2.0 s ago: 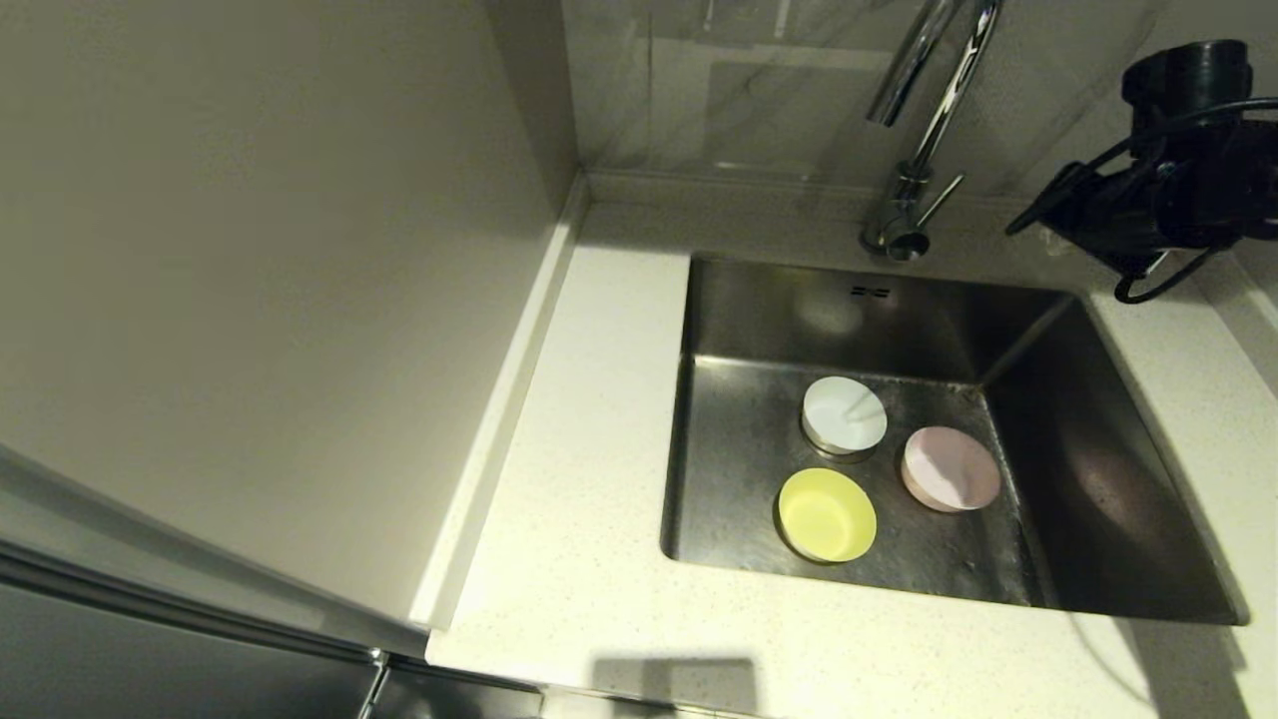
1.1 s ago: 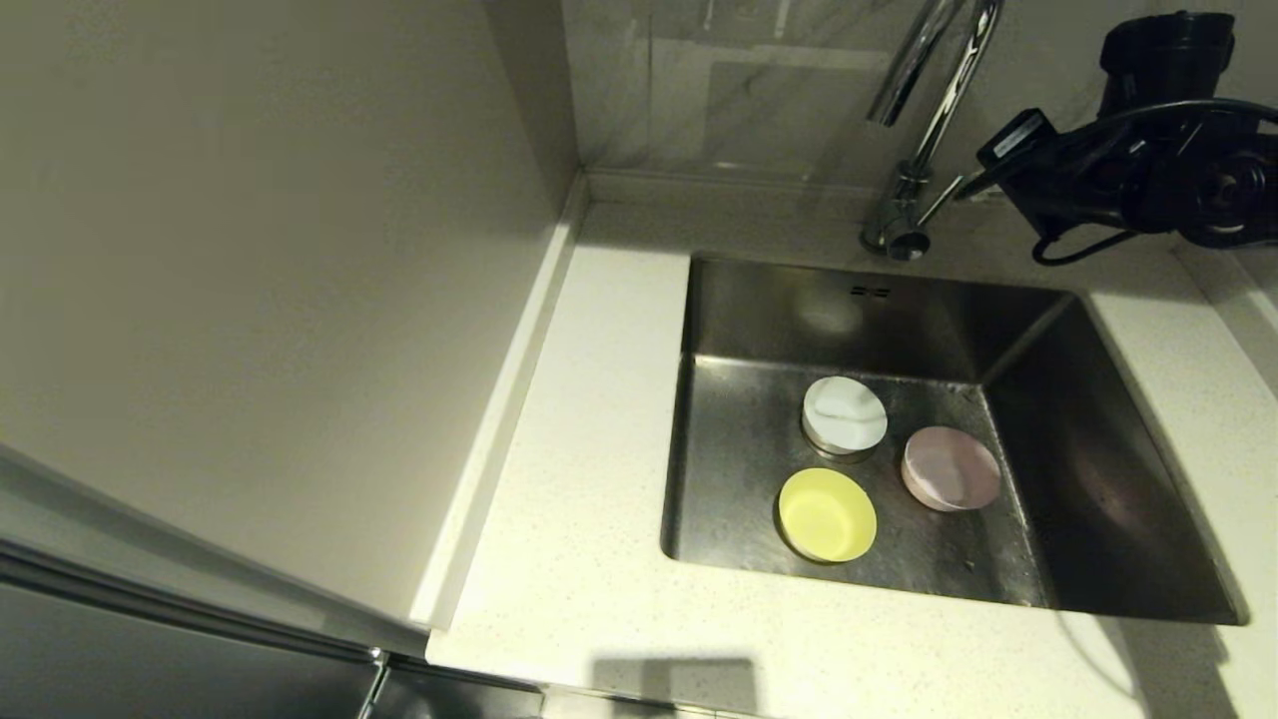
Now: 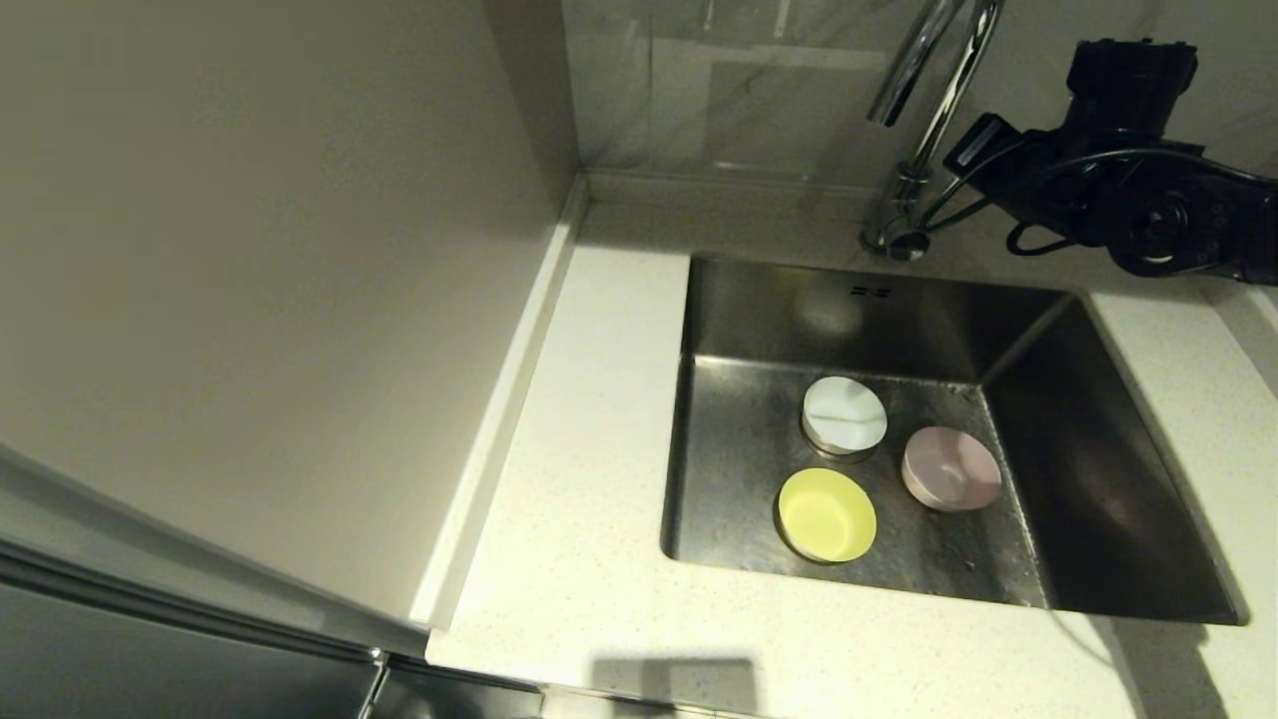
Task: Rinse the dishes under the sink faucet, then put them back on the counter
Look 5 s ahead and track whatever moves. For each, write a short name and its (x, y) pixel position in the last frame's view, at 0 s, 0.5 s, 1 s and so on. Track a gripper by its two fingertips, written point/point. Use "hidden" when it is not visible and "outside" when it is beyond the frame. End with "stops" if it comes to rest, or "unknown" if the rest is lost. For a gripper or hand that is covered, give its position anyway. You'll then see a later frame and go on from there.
chrome faucet handle: (933, 208) (939, 229) stops
robot's right gripper: (961, 162)/(962, 164) (965, 216)/(966, 217) (1019, 186)/(1021, 187) (1140, 264)/(1143, 264) (1235, 393)/(1239, 394) outside outside outside outside outside outside

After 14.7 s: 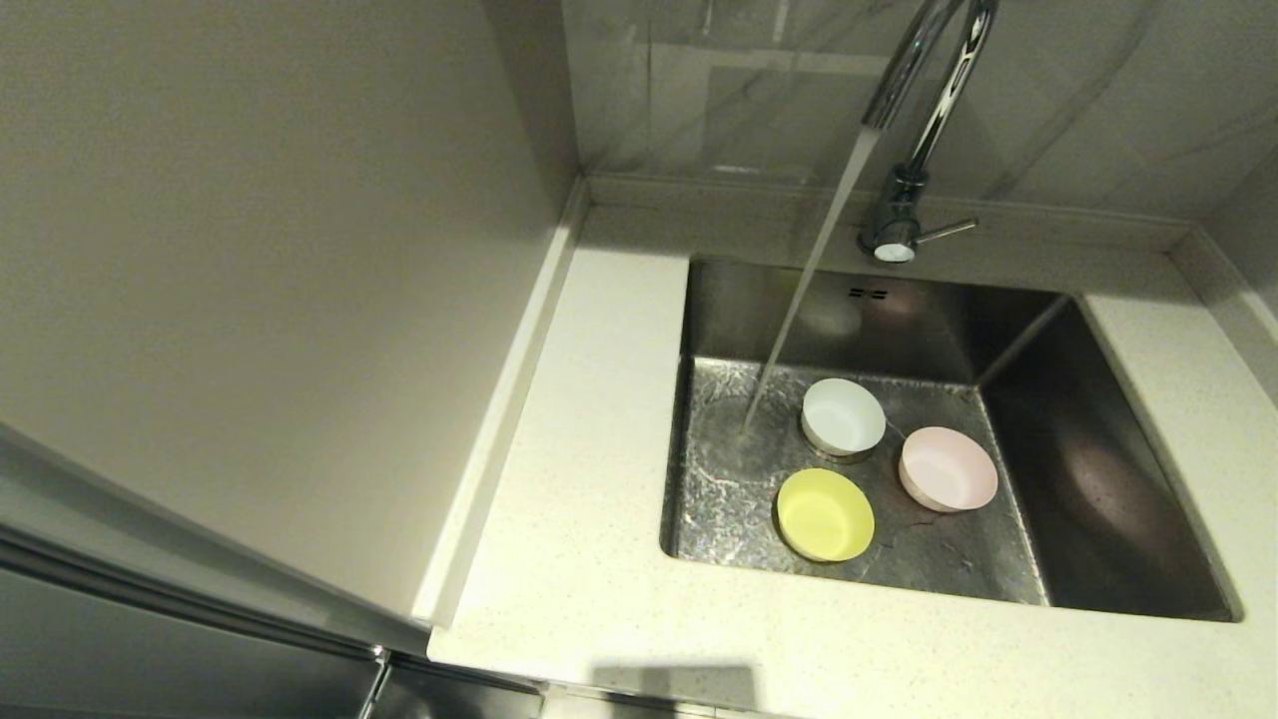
robot's right gripper: outside outside outside outside outside outside outside outside outside outside (1163, 202)/(1166, 203)

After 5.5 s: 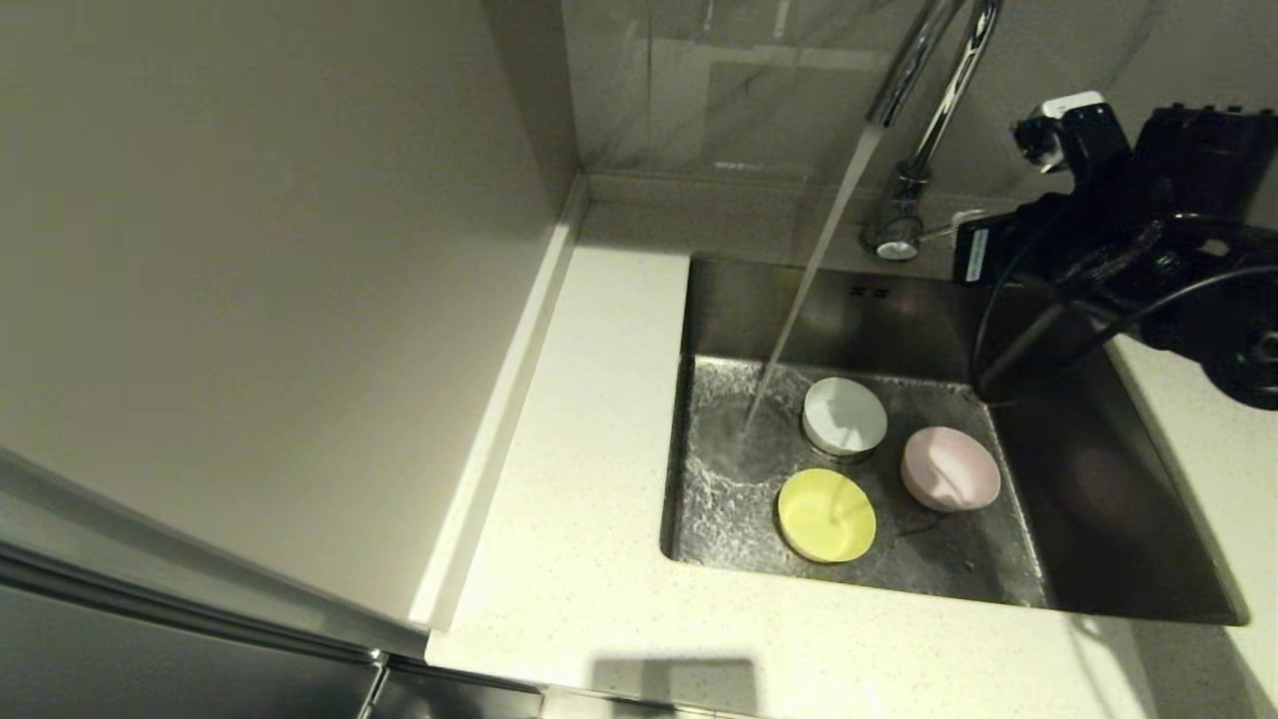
robot's right gripper: (961, 226)/(963, 226) (930, 243)/(933, 242) (935, 251)/(938, 251) (959, 222)/(961, 222) (966, 197)/(968, 197) (1009, 145)/(1012, 146) (1080, 302)/(1082, 302) (1010, 423)/(1033, 421) (951, 443)/(1012, 432) (910, 463)/(979, 448) (890, 472)/(959, 456)

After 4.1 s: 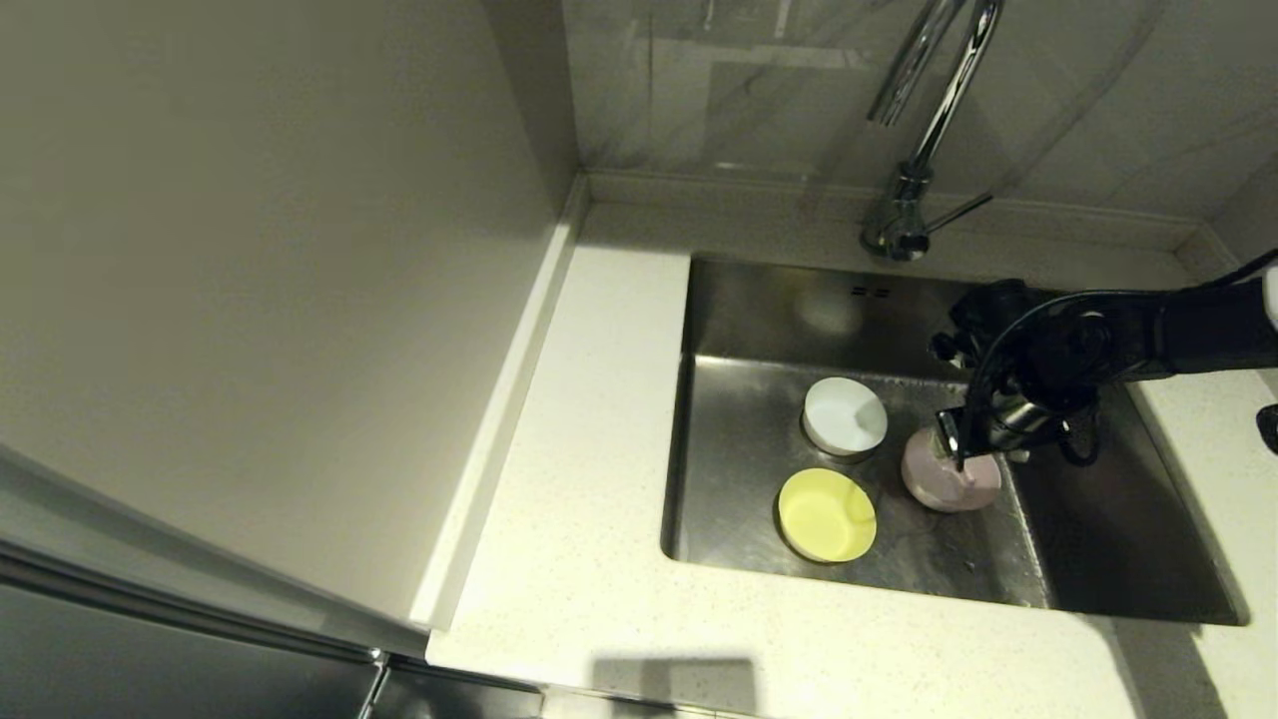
pink bowl: (951, 469) (951, 469) (951, 469) (953, 469) (961, 468) (970, 469) (946, 425) (913, 287) (995, 256) (1086, 232) (1230, 90)
robot's right gripper: (943, 454)/(1008, 442) (899, 464)/(968, 449) (887, 470)/(956, 454) (879, 463)/(946, 449) (896, 458)/(941, 450) (919, 471)/(921, 471) (901, 418)/(903, 418) (907, 241)/(908, 243) (1000, 211)/(999, 214) (1072, 178)/(1071, 181) outside

